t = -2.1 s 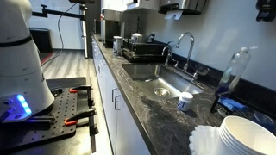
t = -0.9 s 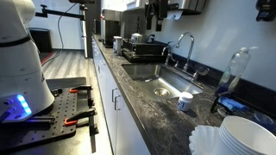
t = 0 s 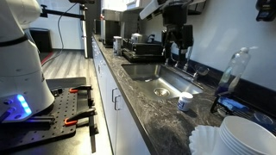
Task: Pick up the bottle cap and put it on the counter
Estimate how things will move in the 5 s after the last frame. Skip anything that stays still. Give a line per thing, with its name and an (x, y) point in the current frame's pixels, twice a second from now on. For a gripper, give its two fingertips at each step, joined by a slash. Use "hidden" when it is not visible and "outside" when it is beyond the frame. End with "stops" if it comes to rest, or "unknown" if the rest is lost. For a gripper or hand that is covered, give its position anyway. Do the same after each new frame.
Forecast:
gripper: (181, 61)/(168, 58) (181, 64)/(168, 60) (187, 82)/(173, 70) (218, 96)/(196, 81) (236, 98)/(213, 83) (236, 101)/(212, 85) (260, 106)/(230, 90) (261, 111)/(231, 94) (267, 116)/(234, 99) (273, 118)/(239, 103) outside/(244, 104)

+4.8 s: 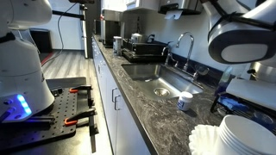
translucent blue bottle cap: (262, 120) (262, 120) (262, 120) (262, 120) (262, 120) (262, 120) (262, 120) (261, 119) (262, 118) (266, 114) (259, 110)
gripper: outside/(241, 103) outside/(248, 105) outside/(251, 111) outside/(250, 111) outside/(250, 113) outside/(247, 115) (274, 123)/(250, 115) (274, 122)/(250, 115) outside/(253, 113) outside/(258, 109) (274, 113)/(248, 107)

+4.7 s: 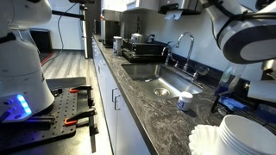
translucent blue bottle cap: (267, 113) (255, 109) (242, 104) (229, 101) (217, 107) (204, 113) (194, 118) (192, 119) (190, 121) stops
gripper: outside/(257, 109) (266, 111)/(242, 105) (245, 103)/(223, 98) (242, 100)/(220, 95) (232, 106)/(212, 100) (217, 120)/(198, 112) (203, 120)/(188, 111) (203, 122)/(188, 112) (207, 123)/(185, 109) (213, 116)/(188, 103) (211, 100)/(185, 91)

